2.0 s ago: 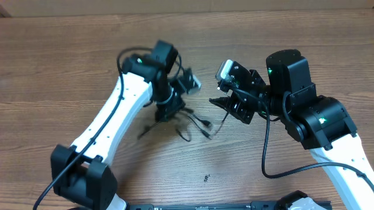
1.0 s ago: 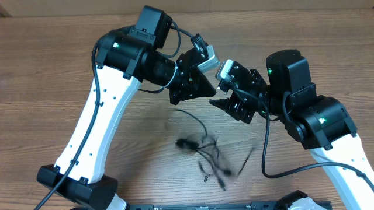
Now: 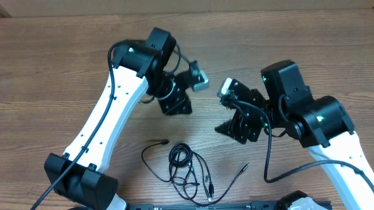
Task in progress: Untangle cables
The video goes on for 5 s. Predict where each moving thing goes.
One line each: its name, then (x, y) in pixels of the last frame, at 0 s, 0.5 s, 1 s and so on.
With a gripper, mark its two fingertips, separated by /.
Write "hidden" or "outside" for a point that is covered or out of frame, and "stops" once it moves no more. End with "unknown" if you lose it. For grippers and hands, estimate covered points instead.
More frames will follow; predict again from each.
tangled black cable bundle: (187, 171) (187, 171) (187, 171) (187, 171) (187, 171) (189, 165) (180, 146) (188, 128) (193, 123) (196, 127) (194, 128)
small black twist tie: (207, 178) hidden hidden hidden hidden hidden hidden (179, 173) stops
robot's left gripper: (187, 102)/(191, 110) (171, 59)/(193, 78) (129, 49)/(159, 58) (129, 49)/(159, 58) (129, 49)/(159, 58) (129, 49)/(159, 58) (129, 49)/(159, 58) (129, 49)/(159, 57) (145, 56)/(171, 67) (177, 69)/(185, 95) (190, 89)/(179, 123)
robot's right gripper: (217, 131)/(226, 108) (202, 169)/(208, 143) (180, 189)/(189, 161) (178, 193)/(187, 172) (177, 188)/(184, 174) (179, 178)/(179, 178) (174, 150)/(174, 150) (189, 125)/(189, 125) (192, 125)/(193, 125) (199, 125)/(199, 125) (193, 127)/(193, 127)

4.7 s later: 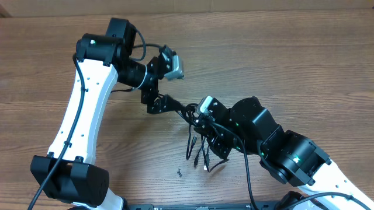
tangled black cable bundle: (196, 128) (193, 128) (194, 126) (195, 124) (192, 122) (187, 119) (172, 130) (168, 133) stops
robot's left gripper: (183, 78)/(184, 107) (195, 91)/(182, 125) (194, 114)/(193, 114) (194, 110)/(190, 118) (191, 114)/(191, 115) (184, 96)/(184, 96) (179, 69)/(179, 69) (169, 78)/(172, 88) (134, 61)/(154, 82) (106, 61)/(133, 71) (109, 61)/(135, 70)
robot's right gripper: (197, 127)/(197, 127) (192, 128)/(192, 128) (193, 119)/(193, 119) (190, 121)/(190, 121) (190, 119)/(191, 117) (188, 117)/(191, 111) (196, 125)/(196, 125) (186, 144)/(202, 118) (170, 152)/(184, 129) (153, 146)/(173, 131) (150, 142)/(166, 131)

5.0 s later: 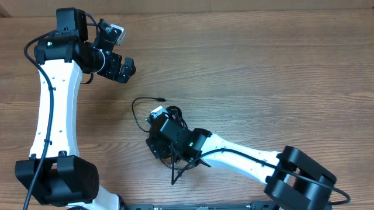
tangled black cable bundle: (168, 133) (171, 132) (173, 136) (176, 142) (172, 149) (158, 158) (155, 159) (156, 158) (156, 156) stops
small black twist tie: (179, 173) (179, 173) (171, 177) (161, 183) (153, 186) (149, 184) hidden hidden hidden hidden hidden
robot's left gripper: (109, 61)/(135, 70) (110, 61)/(136, 70) (123, 65)/(143, 76) (158, 81)/(162, 103) (186, 96)/(180, 121) (171, 75)/(169, 107) (124, 53)/(144, 68) (121, 56)/(143, 69) stops
robot's right gripper: (150, 142)/(166, 131) (155, 141)/(160, 138) (163, 143)/(163, 143) (173, 133)/(173, 132) (174, 129)/(174, 129) (171, 141)/(184, 130) (144, 170)/(161, 156) (136, 180)/(152, 165) (144, 175)/(156, 162) (129, 174)/(142, 156) (132, 168)/(144, 151)

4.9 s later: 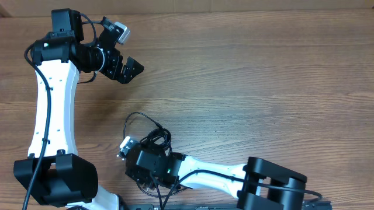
tangled black cable bundle: (156, 153) (160, 153) (165, 150) (175, 139) (185, 133) (184, 127) (187, 127) (188, 127) (189, 121) (185, 125) (180, 128)
robot's left gripper: (121, 55)/(143, 68) (121, 55)/(143, 68) (131, 64)/(148, 81) (175, 77)/(175, 106) (186, 95)/(177, 124) (184, 104)/(179, 118) (184, 108)/(181, 116) (183, 112)/(183, 112) (187, 99)/(187, 99) (169, 75)/(169, 75) (174, 101)/(173, 103)
robot's right gripper: (131, 168)/(143, 150) (142, 160)/(142, 160) (155, 152)/(155, 152) (178, 130)/(178, 130) (181, 129)/(181, 129) (182, 123)/(182, 123) (184, 120)/(184, 120) (183, 117)/(183, 117) (189, 109)/(189, 109) (184, 126)/(184, 126) (179, 120)/(179, 120)

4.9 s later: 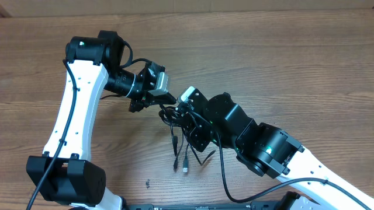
tangled black cable bundle: (179, 128) (184, 126) (187, 125) (187, 125) (187, 124) (187, 124) (185, 117) (184, 111) (186, 111) (177, 113) (178, 111)
robot's left gripper: (175, 101)/(175, 101) (176, 88)/(170, 118) (183, 110)/(181, 114) (181, 109)/(180, 113) (182, 108)/(180, 114) (180, 110)/(180, 113) (179, 100)/(179, 100) (177, 99)/(177, 99) (178, 99)/(178, 99) (184, 84)/(184, 84) (185, 79)/(185, 80)
robot's right gripper: (179, 120)/(179, 120) (182, 116)/(182, 116) (182, 111)/(182, 111) (182, 112)/(182, 112) (182, 113)/(182, 113) (184, 113)/(184, 113) (182, 114)/(189, 107) (194, 100)/(213, 91) (205, 93)/(220, 87) (182, 113)/(193, 103) (176, 117)/(184, 106)

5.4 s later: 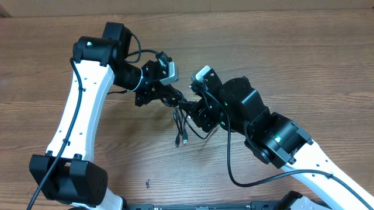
tangled black cable bundle: (179, 110) (178, 104) (177, 98) (176, 92) (185, 102) (183, 98) (175, 89) (187, 101) (192, 110) (188, 98) (185, 80)
robot's left gripper: (176, 95)/(176, 95) (187, 84)/(187, 84) (187, 55)/(187, 55) (174, 71)/(174, 72) (183, 86)/(183, 86) (174, 71)/(174, 71) (170, 71)/(170, 71) (184, 74)/(184, 74) (189, 73)/(189, 73) (194, 70)/(194, 70) (187, 59)/(187, 60)
robot's right gripper: (181, 103)/(194, 92) (181, 109)/(189, 100) (180, 112)/(185, 106) (187, 96)/(206, 77) (181, 113)/(189, 87) (180, 131)/(180, 106) (197, 92)/(208, 74) (189, 108)/(194, 85) (189, 123)/(187, 102) (188, 119)/(187, 98) (187, 117)/(187, 97)

